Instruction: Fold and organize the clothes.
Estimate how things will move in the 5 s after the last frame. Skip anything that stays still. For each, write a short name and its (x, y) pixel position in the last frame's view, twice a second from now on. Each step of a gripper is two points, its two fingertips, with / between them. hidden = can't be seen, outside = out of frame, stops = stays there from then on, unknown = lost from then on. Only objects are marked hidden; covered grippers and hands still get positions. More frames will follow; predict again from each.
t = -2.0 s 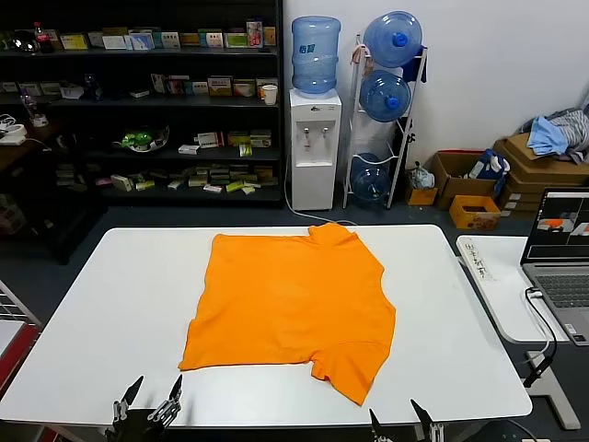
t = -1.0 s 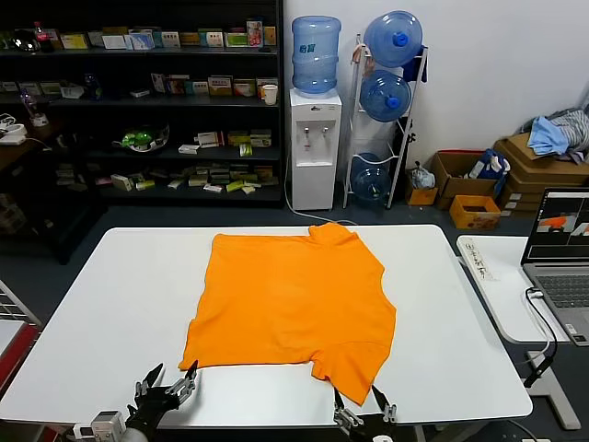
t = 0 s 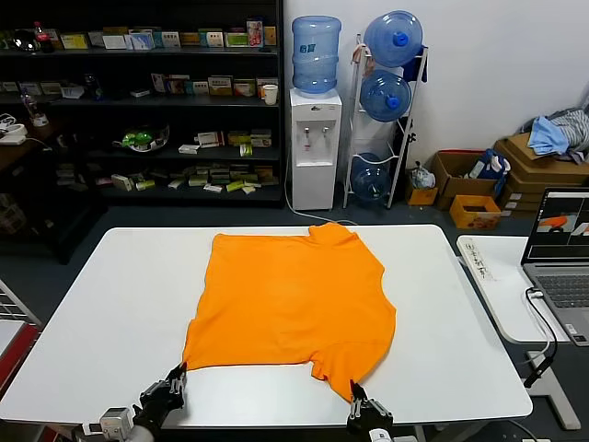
orange T-shirt: (296, 304) (298, 305) (299, 305) (299, 302) (299, 300) (299, 300) (299, 300) (299, 300) (299, 300) (299, 305) (300, 320)
robot's left gripper: (182, 358)/(188, 358) (174, 362)/(176, 361) (180, 349)/(182, 348) (191, 304)/(193, 303) (183, 293)/(202, 291) (174, 301)/(207, 298) (177, 336)/(210, 337) (179, 338)/(212, 339) (188, 335)/(208, 336) (191, 336)/(194, 336) (182, 350)/(184, 350)
robot's right gripper: (357, 379)/(354, 379) (381, 394)/(378, 394) (388, 354)/(385, 354) (375, 300)/(372, 300) (381, 279)/(360, 279) (407, 296)/(372, 298) (410, 338)/(376, 342) (401, 343)/(374, 347) (392, 345)/(385, 346) (398, 348)/(395, 348) (415, 376)/(412, 376)

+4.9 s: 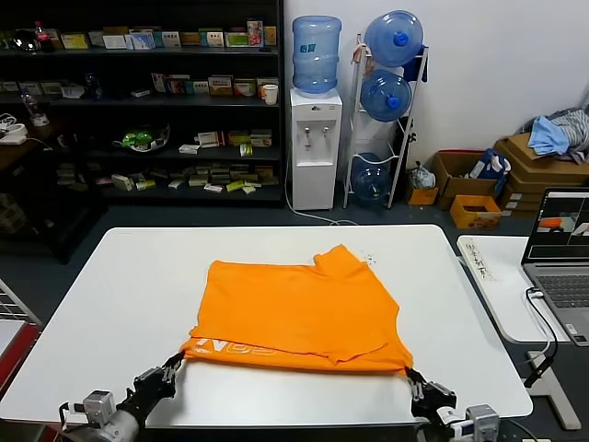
orange T-shirt: (300, 316) (301, 339) (303, 341) (303, 341) (303, 341) (302, 340) (302, 339) (302, 339) (298, 345) (298, 356) (300, 360)
robot's left gripper: (184, 346)/(186, 346) (175, 365)/(180, 365) (165, 295)/(189, 294) (178, 266)/(206, 264) (191, 269)/(218, 267) (200, 275)/(226, 275) (211, 276)/(222, 276) (215, 272)/(217, 272) (207, 275)/(209, 275) (206, 295)/(208, 296) (191, 321)/(203, 323)
robot's right gripper: (412, 369)/(409, 369) (425, 375)/(413, 377) (415, 281)/(386, 282) (372, 249)/(343, 248) (362, 256)/(333, 256) (360, 260)/(332, 260) (350, 264)/(337, 264) (346, 258)/(344, 258) (359, 276)/(356, 277) (377, 313)/(374, 313) (392, 331)/(375, 334)

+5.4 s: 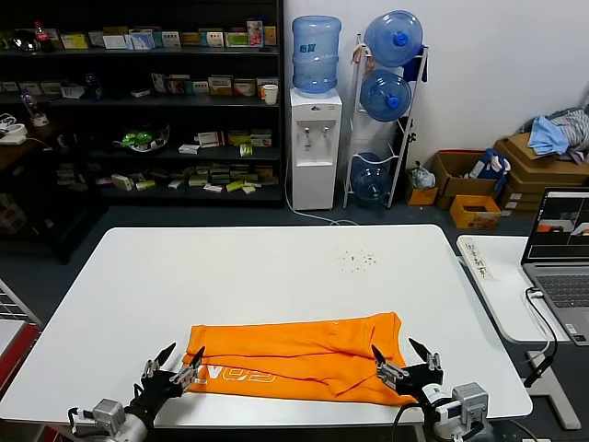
orange T-shirt: (301, 361) (301, 361) (301, 360) (290, 359) (216, 352) (196, 349) (193, 347) (200, 348) stops
robot's left gripper: (177, 338)/(205, 342) (181, 348)/(211, 351) (197, 349)/(208, 350) (196, 343)/(199, 343) (130, 321)/(133, 322) (52, 317)/(55, 317) (141, 314)/(144, 314) (204, 316)/(206, 316) (220, 319)/(226, 318) (204, 328)/(230, 326) (139, 328)/(173, 328)
robot's right gripper: (413, 339)/(376, 345) (420, 340)/(380, 345) (421, 340)/(381, 346) (422, 332)/(383, 337) (427, 324)/(388, 329) (428, 321)/(390, 326) (428, 323)/(390, 326) (427, 326)/(389, 328) stops

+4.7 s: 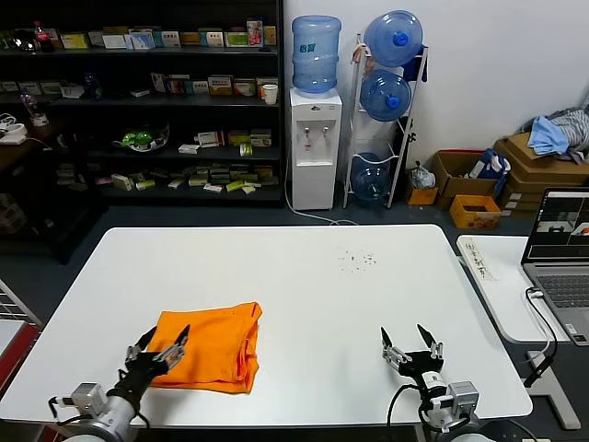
orange T-shirt: (202, 350) (202, 350) (202, 350) (203, 349) (204, 348) (199, 341) (174, 325) (191, 326) (209, 327) (234, 327) (235, 322)
robot's left gripper: (169, 323)/(202, 321) (133, 331)/(166, 330) (134, 328)/(167, 329) (142, 333)/(168, 334) (157, 336)/(163, 336) (163, 319)/(165, 320) (135, 286)/(138, 286) (71, 280)/(75, 281) (167, 301)/(170, 300) (265, 306)/(267, 305) (268, 292)/(271, 291)

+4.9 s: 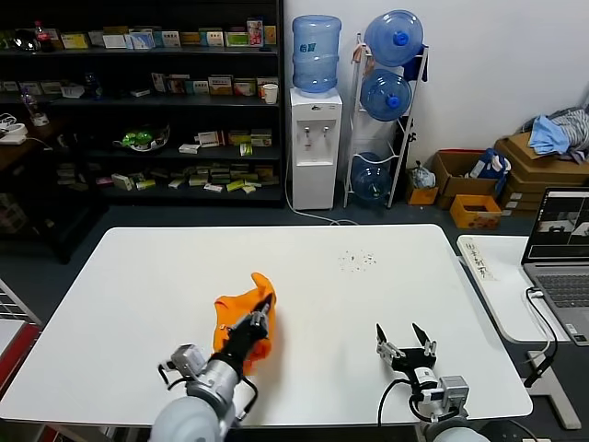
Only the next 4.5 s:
orange T-shirt: (244, 325) (201, 312) (139, 310) (168, 315) (197, 320) (229, 324) (264, 326) (272, 327) stops
robot's left gripper: (278, 300)/(280, 299) (191, 271)/(194, 272) (116, 272)/(119, 272) (70, 276)/(73, 277) (138, 271)/(141, 270) (260, 293)/(262, 292) (293, 295)/(297, 294) (244, 286)/(267, 285) (162, 324)/(200, 326) (134, 341)/(176, 344)
robot's right gripper: (417, 324)/(380, 324) (414, 320)/(378, 321) (413, 320)/(377, 320) (412, 320)/(376, 320) (411, 321)/(375, 322) (407, 328)/(371, 327) (406, 326)/(370, 325) (406, 299)/(369, 306) (420, 314)/(379, 323) (436, 324)/(393, 331)

